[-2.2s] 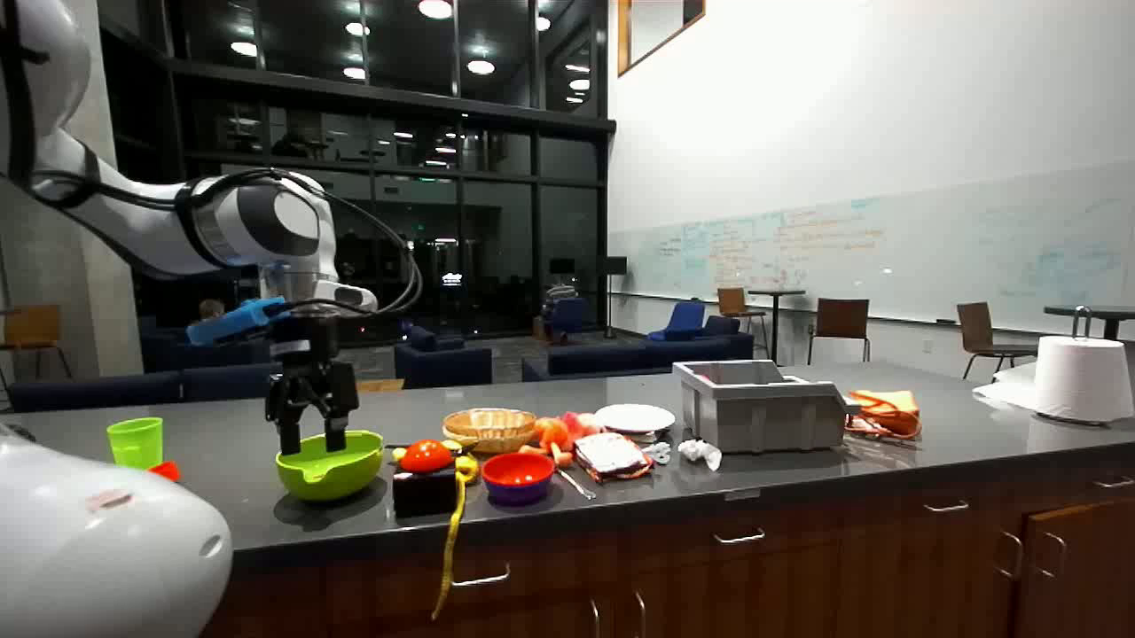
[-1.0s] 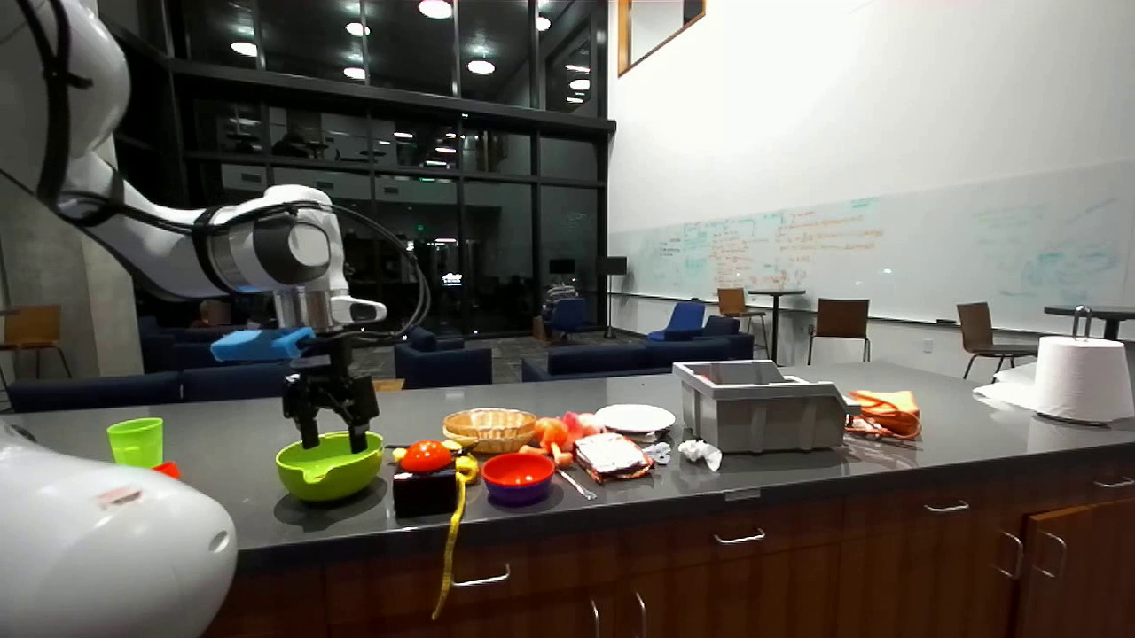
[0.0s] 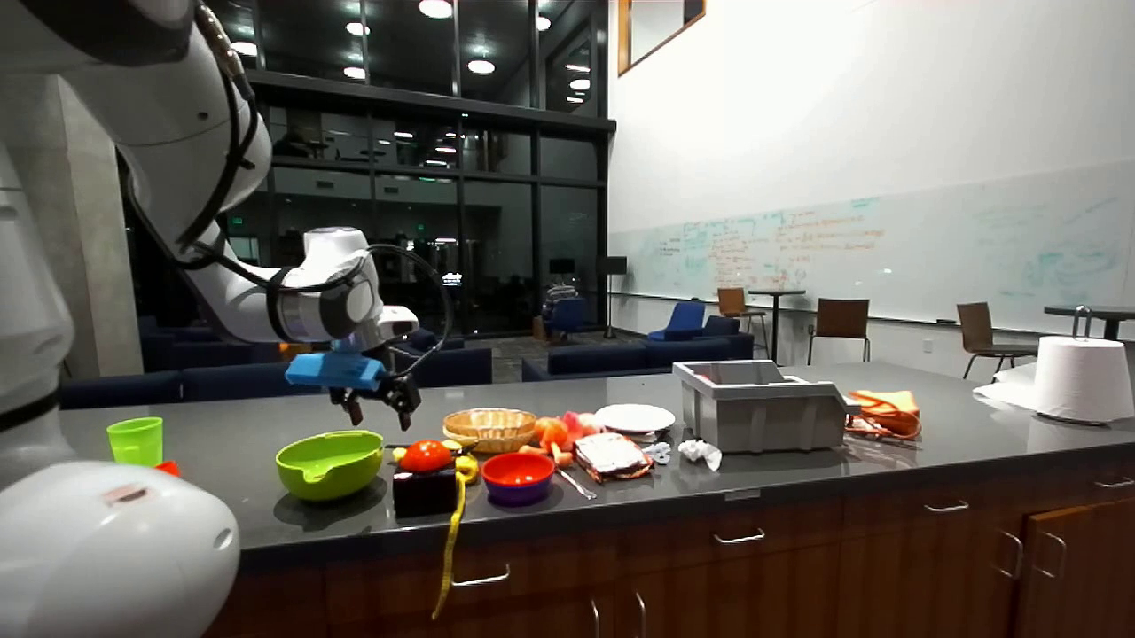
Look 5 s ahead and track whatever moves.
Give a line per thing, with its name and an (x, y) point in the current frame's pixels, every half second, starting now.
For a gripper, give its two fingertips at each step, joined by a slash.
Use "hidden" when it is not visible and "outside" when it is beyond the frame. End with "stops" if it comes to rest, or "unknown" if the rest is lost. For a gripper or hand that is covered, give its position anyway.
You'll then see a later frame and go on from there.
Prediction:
gripper: (406, 429)/(361, 425) (405, 425)/(360, 423) (417, 418)/(373, 418) (432, 423)/(390, 422) (431, 425)/(390, 423) (429, 431)/(388, 424) (430, 438)/(389, 431) (435, 433)/(393, 429) (434, 438)/(391, 435) (441, 443)/(399, 442) (443, 451)/(401, 449)

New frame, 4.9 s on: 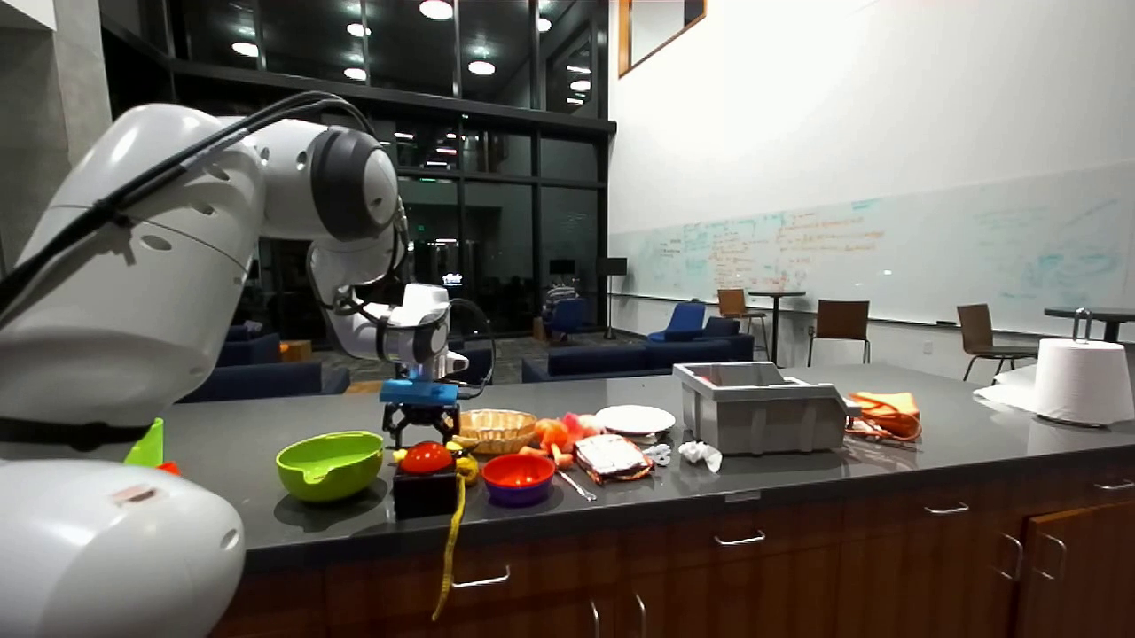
yellow cloth with strap: (440, 471) (440, 471) (440, 471) (440, 471) (440, 470) (440, 465) (436, 452) (430, 442) (414, 428) (394, 413) (371, 404)
black utensil: (420, 450) (420, 450) (420, 450) (424, 450) (427, 450) (434, 448) (450, 440) (453, 443) (446, 447) stops
gripper: (444, 450)/(401, 449) (439, 457)/(396, 455) (438, 466)/(395, 465) (431, 471)/(408, 471) (420, 469)/(417, 469) (417, 453)/(414, 453) (420, 425)/(418, 424) (419, 410)/(417, 409) (405, 380)/(403, 379) (389, 359)/(386, 358) (363, 346)/(361, 345)

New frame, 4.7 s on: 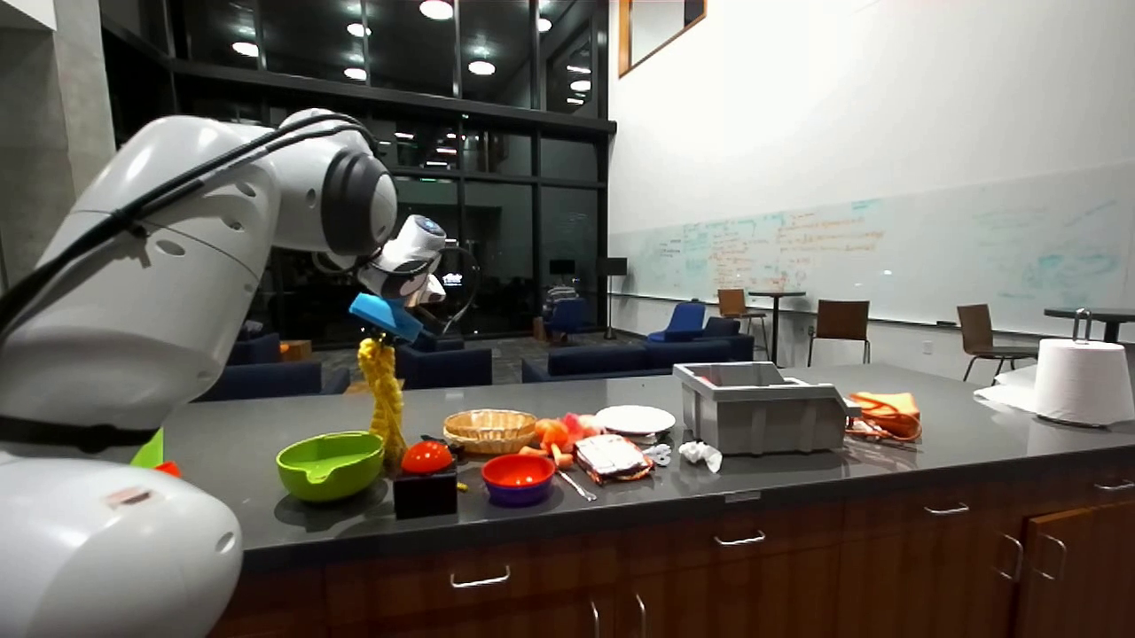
yellow cloth with strap: (385, 408) (359, 401) (337, 406) (300, 412) (254, 429) (249, 445) (245, 461) (246, 474) (248, 487) stops
gripper: (378, 352)/(376, 351) (349, 347)/(346, 346) (322, 360)/(319, 358) (273, 365)/(270, 364) (238, 377)/(236, 375) (230, 388)/(227, 386) (260, 429)/(257, 427) (283, 454)/(262, 436) (302, 454)/(264, 423) (331, 445)/(292, 421) (348, 444)/(309, 425)

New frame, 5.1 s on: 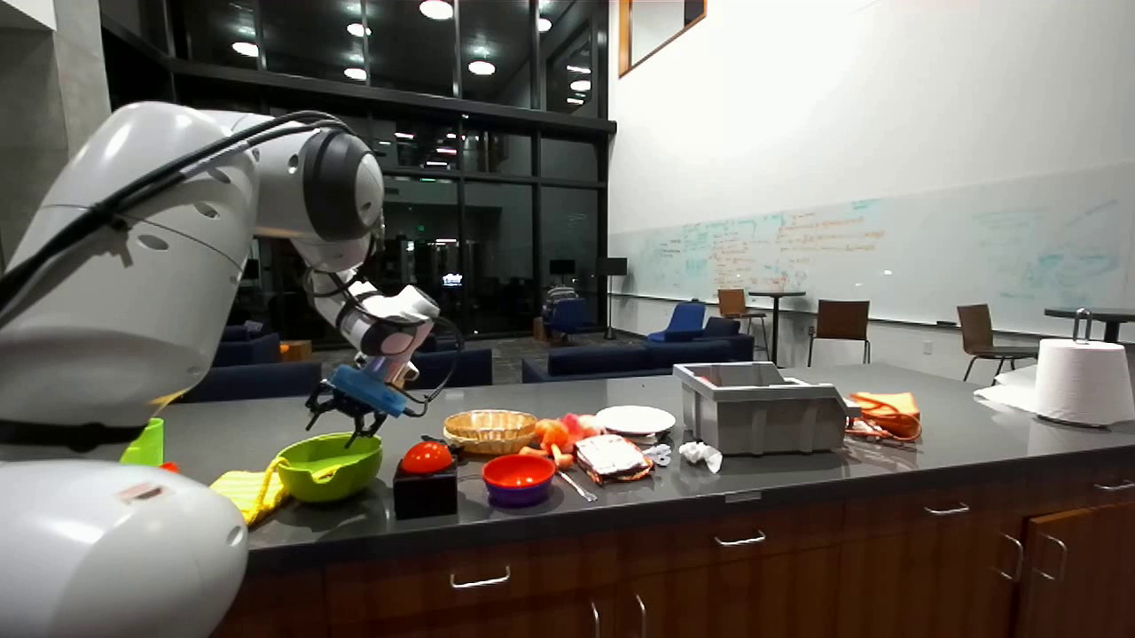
gripper: (346, 445)/(310, 428) (323, 446)/(311, 441) (318, 447)/(318, 447) (324, 451)/(323, 451) (332, 462)/(331, 462) (334, 477)/(334, 477) (349, 476)/(349, 476) (363, 475)/(363, 475) (363, 472)/(363, 472) (350, 468)/(349, 468) (346, 439)/(346, 439)

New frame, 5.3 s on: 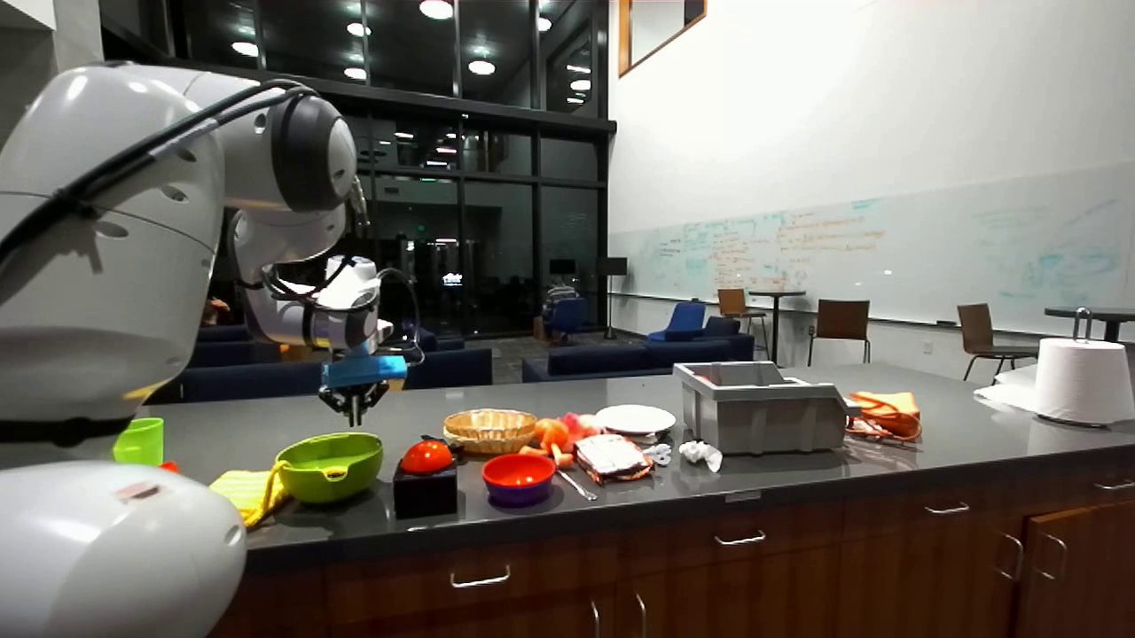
gripper: (359, 423)/(354, 424) (372, 426)/(343, 429) (377, 433)/(331, 435) (381, 439)/(334, 442) (387, 444)/(341, 446) (387, 442)/(341, 445) (388, 441)/(342, 443) (394, 449)/(349, 451) (386, 461)/(359, 462) (375, 463)/(371, 463) (375, 463)/(372, 463)

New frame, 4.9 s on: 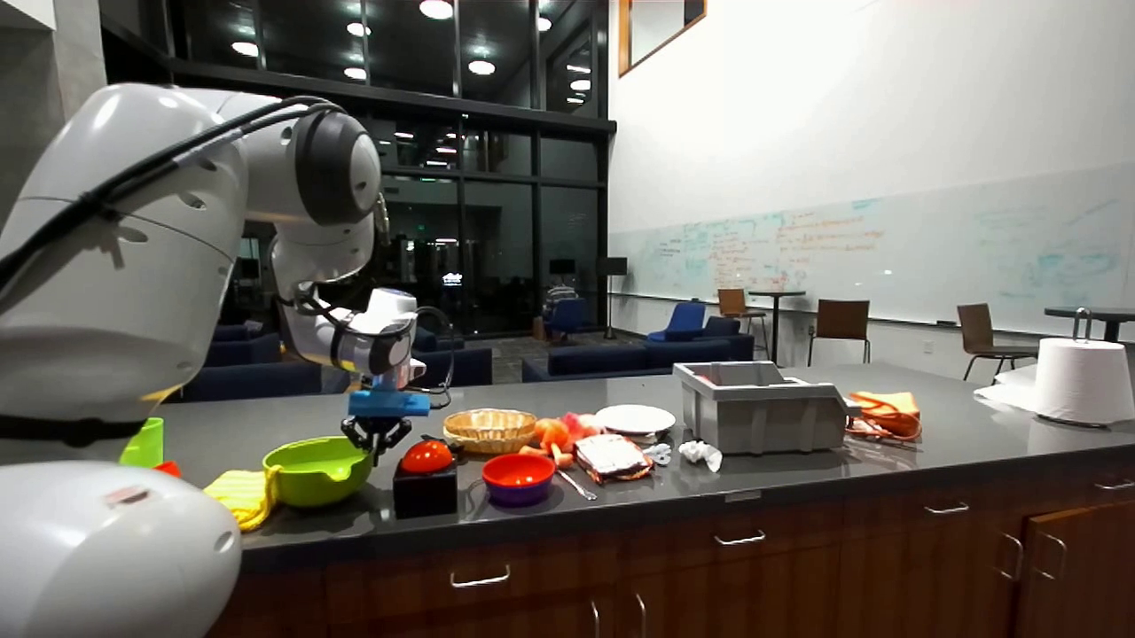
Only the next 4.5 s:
yellow cloth with strap: (239, 493) (243, 493) (248, 490) (254, 489) (259, 489) (265, 488) stops
green bowl with spout: (317, 470) (319, 461) (322, 442) (330, 437) (342, 432) (354, 428) (367, 424) (372, 427) stops
gripper: (375, 464)/(372, 464) (375, 455)/(372, 455) (375, 433)/(372, 434) (380, 428)/(378, 428) (389, 414)/(387, 414) (401, 408)/(398, 409) (412, 413)/(410, 413) (418, 421)/(416, 422) (430, 415)/(413, 417) (440, 401)/(406, 404)

